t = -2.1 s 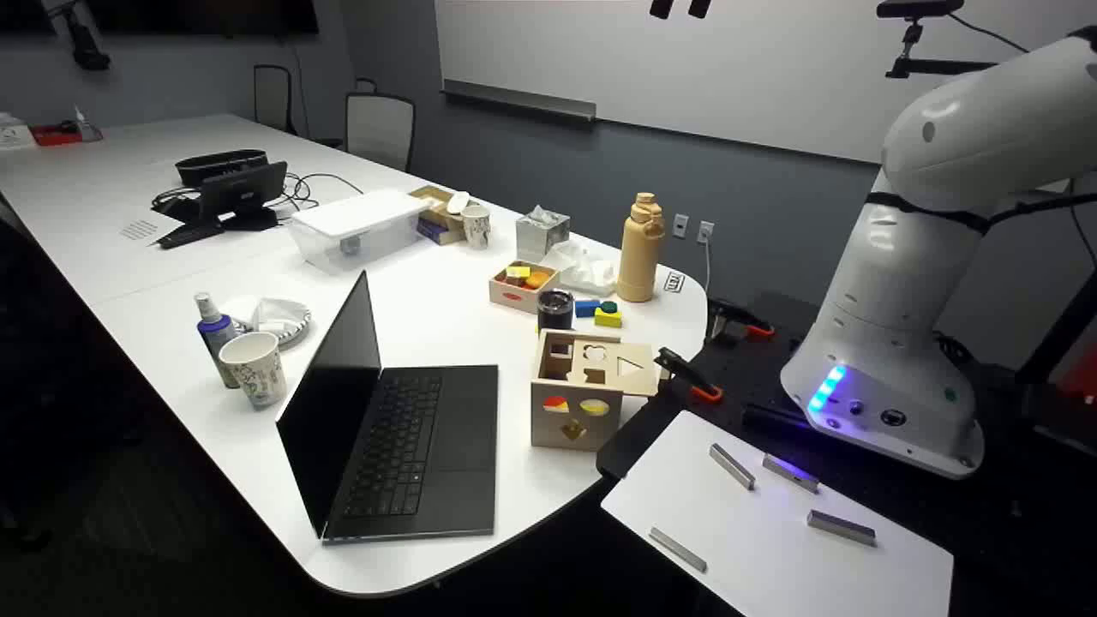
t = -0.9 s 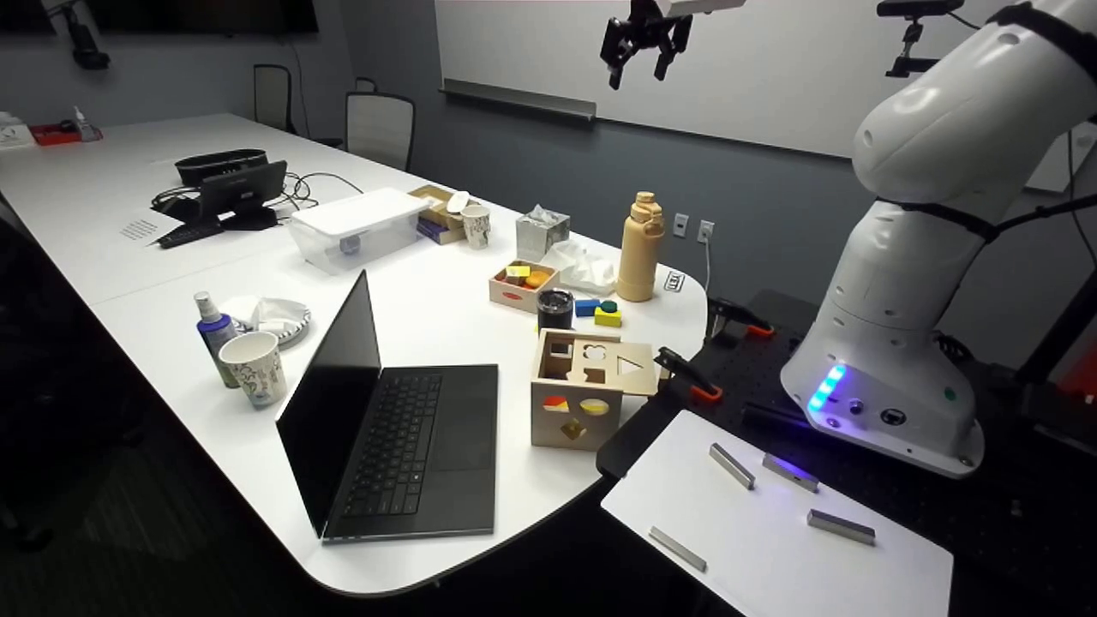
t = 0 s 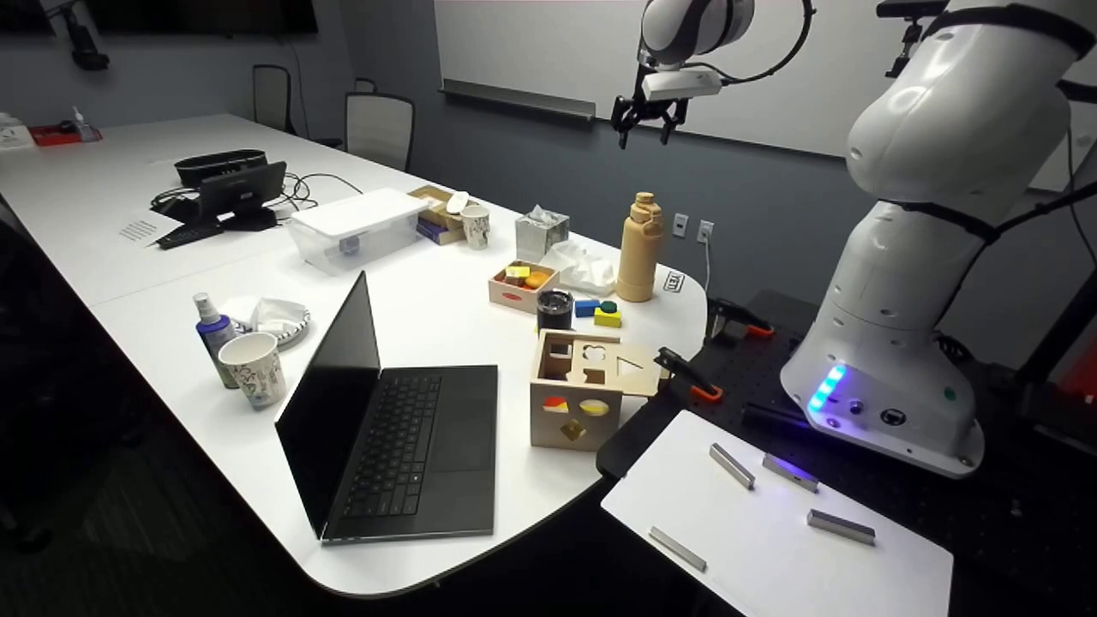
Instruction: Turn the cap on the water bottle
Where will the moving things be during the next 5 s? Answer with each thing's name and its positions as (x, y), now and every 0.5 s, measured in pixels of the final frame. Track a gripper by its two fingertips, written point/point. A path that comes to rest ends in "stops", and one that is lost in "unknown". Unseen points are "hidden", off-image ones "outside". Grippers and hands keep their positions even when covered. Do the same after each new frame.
gripper: (661, 142)/(624, 147) (666, 167)/(629, 172) (660, 180)/(624, 183) (664, 186)/(628, 189) (669, 193)/(633, 196) (665, 199)/(638, 201) (657, 199)/(640, 200) stops

